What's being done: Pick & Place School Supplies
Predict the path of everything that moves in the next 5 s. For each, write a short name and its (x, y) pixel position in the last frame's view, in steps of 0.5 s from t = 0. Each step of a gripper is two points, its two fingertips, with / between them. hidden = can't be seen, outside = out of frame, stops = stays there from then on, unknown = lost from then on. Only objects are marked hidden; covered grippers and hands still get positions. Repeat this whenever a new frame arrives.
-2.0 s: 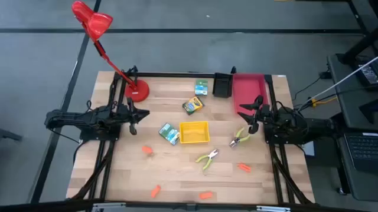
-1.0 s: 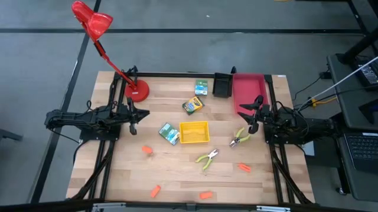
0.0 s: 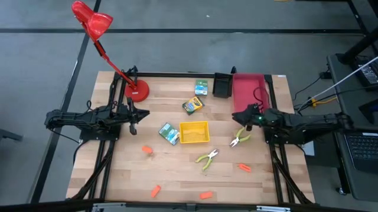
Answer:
robot's left gripper: (150, 112)/(150, 113) (148, 107)/(149, 108) (143, 101)/(143, 101) (148, 109)/(148, 109) (149, 110)/(149, 110) (168, 132)/(168, 133) (165, 155)/(165, 157) (164, 163)/(164, 164) (171, 164)/(171, 165) (174, 145)/(174, 147) (176, 142)/(176, 147)
robot's right gripper: (232, 114)/(233, 118) (241, 96)/(239, 97) (246, 95)/(242, 96) (245, 98)/(240, 100) (244, 97)/(240, 95) (238, 100)/(235, 98) (244, 101)/(239, 100) (245, 104)/(239, 103) (255, 107)/(247, 105) stops

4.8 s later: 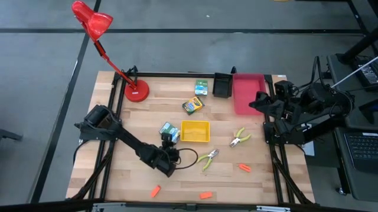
blue-green crayon box: (170, 132) (168, 128) (166, 123) (177, 116) (196, 107) (213, 100) (219, 102) (226, 104) (231, 107) (234, 109) (236, 110)
robot's left gripper: (176, 143)/(176, 148) (178, 136)/(178, 140) (174, 128)/(174, 128) (174, 122)/(174, 122) (191, 108)/(191, 108) (215, 95)/(215, 95) (227, 92)/(227, 92) (231, 94)/(231, 94) (230, 100)/(230, 100) (233, 106)/(233, 106) (234, 105)/(234, 105)
robot's right gripper: (256, 109)/(249, 105) (256, 109)/(249, 105) (257, 108)/(249, 105) (256, 108)/(249, 104) (256, 110)/(249, 105) (255, 112)/(250, 106) (249, 114)/(248, 106) (248, 114)/(248, 104) stops

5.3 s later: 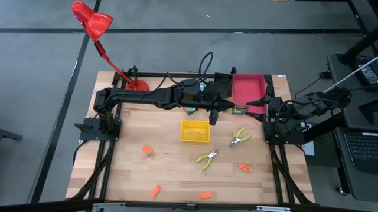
blue-green crayon box: (236, 110) (236, 112) (237, 112) (245, 102) (254, 95) (259, 93) (258, 93) (247, 94) (242, 96) (241, 98) (239, 101)
robot's left gripper: (234, 105)/(234, 105) (235, 105)/(235, 105) (234, 106)/(234, 109) (200, 82)/(204, 91) (182, 85)/(186, 90) stops
robot's right gripper: (245, 113)/(246, 105) (245, 111)/(245, 109) (245, 109)/(245, 109) (250, 100)/(250, 100) (267, 89)/(267, 89) (266, 91)/(266, 91) (261, 92)/(261, 92) (251, 93)/(251, 93) (246, 94)/(246, 94) (242, 95)/(242, 95) (240, 96)/(241, 96)

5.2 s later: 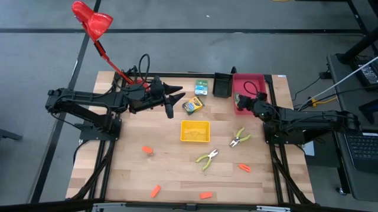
robot's left gripper: (183, 87)/(185, 92) (176, 89)/(179, 93) (180, 103)/(184, 104) (186, 109)/(186, 109) (189, 109)/(189, 109) (188, 107)/(188, 107) (186, 110)/(186, 110) (180, 115)/(180, 115) (180, 115)/(180, 115) (186, 107)/(186, 107) (186, 105)/(186, 105)
robot's right gripper: (240, 95)/(241, 96) (236, 86)/(238, 85) (231, 89)/(232, 88) (229, 92)/(230, 91) stops

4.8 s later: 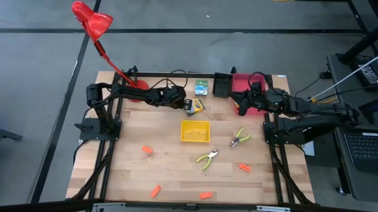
robot's left gripper: (185, 104)/(185, 104) (186, 106)/(186, 106) (186, 108)/(186, 108) (181, 111)/(181, 111) (184, 110)/(184, 110) (188, 107)/(188, 107) (186, 106)/(186, 106) (181, 108)/(181, 108) (182, 108)/(182, 108) (187, 108)/(187, 108) (188, 107)/(188, 107)

